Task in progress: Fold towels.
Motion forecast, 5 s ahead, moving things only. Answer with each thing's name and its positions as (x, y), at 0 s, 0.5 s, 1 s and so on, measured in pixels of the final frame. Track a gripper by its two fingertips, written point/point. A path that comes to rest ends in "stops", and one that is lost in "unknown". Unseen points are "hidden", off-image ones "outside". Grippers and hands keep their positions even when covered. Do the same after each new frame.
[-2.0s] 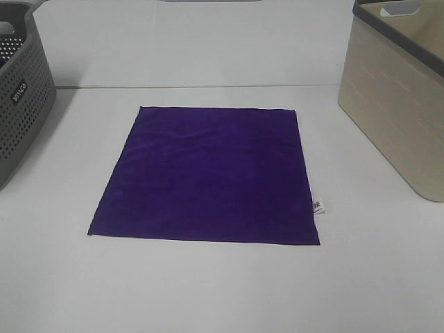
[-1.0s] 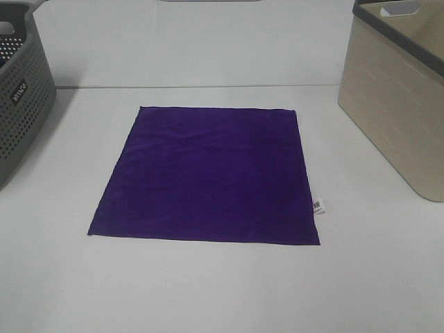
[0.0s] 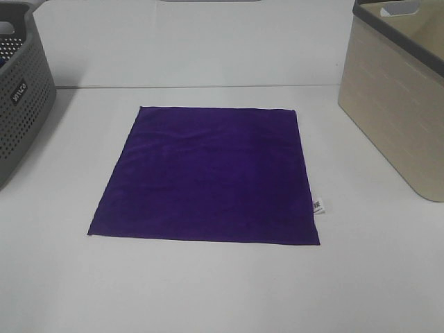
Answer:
left gripper: outside outside outside outside outside (35, 178)/(0, 182) (77, 198)/(29, 204) (89, 205)/(44, 213) (98, 208)/(56, 219) (104, 204)/(61, 219) (148, 204)/(108, 212)
right gripper: outside outside outside outside outside (349, 121)/(392, 142) (332, 167)/(370, 192) (325, 202)/(367, 228) (321, 207)/(361, 234) (319, 206)/(358, 233) (275, 207)/(308, 223)

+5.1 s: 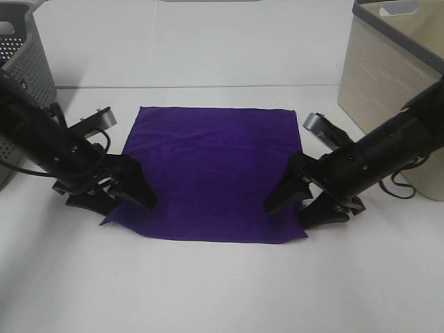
purple towel: (210, 177) (211, 165) (212, 152) (213, 135) (213, 122) (214, 126) (214, 129) stops
left gripper: (155, 204)/(116, 212) (155, 186)/(128, 191) (151, 165)/(138, 168) (153, 126)/(149, 128) (164, 89)/(160, 90) (169, 104)/(166, 105) (169, 109)/(166, 111) (164, 111)/(136, 109) (131, 105)/(92, 109) (138, 123)/(105, 135) (161, 123)/(129, 135)
right gripper: (267, 207)/(300, 221) (269, 188)/(291, 197) (276, 164)/(287, 169) (278, 126)/(282, 129) (276, 92)/(280, 95) (280, 101)/(284, 103) (276, 107)/(281, 110) (274, 104)/(295, 104) (285, 83)/(316, 85) (291, 81)/(323, 83) (292, 84)/(324, 86)

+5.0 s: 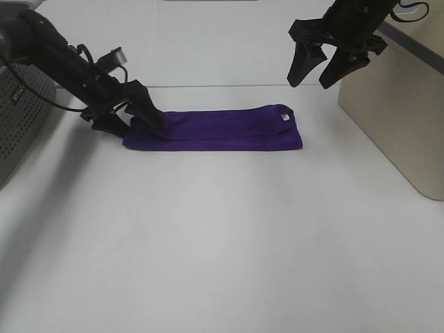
purple towel: (214, 130) (234, 130) (206, 133) (198, 128) (216, 134) (222, 134) (225, 133) (225, 133) (225, 133) (229, 132) (233, 132)
left gripper: (161, 123)/(129, 135) (184, 142)/(181, 144) (147, 136)/(143, 138) (150, 102)/(146, 104) (199, 111)/(195, 113) (199, 105)/(184, 102) (183, 95)/(152, 84) (145, 82)/(107, 76) (139, 80)/(101, 75) (140, 82)/(102, 78) (140, 84)/(103, 80)
right gripper: (292, 84)/(324, 86) (294, 87)/(326, 89) (295, 67)/(330, 73) (298, 29)/(335, 38) (293, 25)/(329, 36) (291, 25)/(326, 35) (290, 26)/(324, 34) (218, 51)/(228, 56) (197, 103)/(201, 107) (209, 111)/(213, 115) (227, 102)/(230, 106)

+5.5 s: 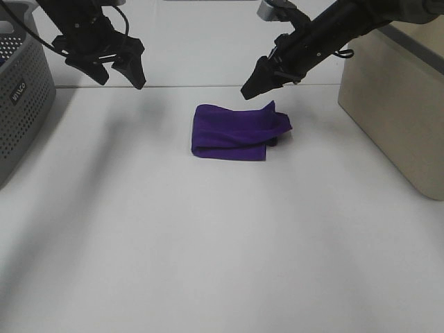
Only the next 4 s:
left gripper: (141, 86)/(103, 83) (142, 88)/(106, 85) (142, 89)/(107, 86) (140, 87)/(104, 83) (113, 59)/(65, 47) outside outside outside outside
right gripper: (243, 93)/(246, 98) (248, 129)/(252, 132) (258, 136)/(262, 139) (259, 110)/(266, 113) (292, 37)/(334, 34) outside outside outside outside

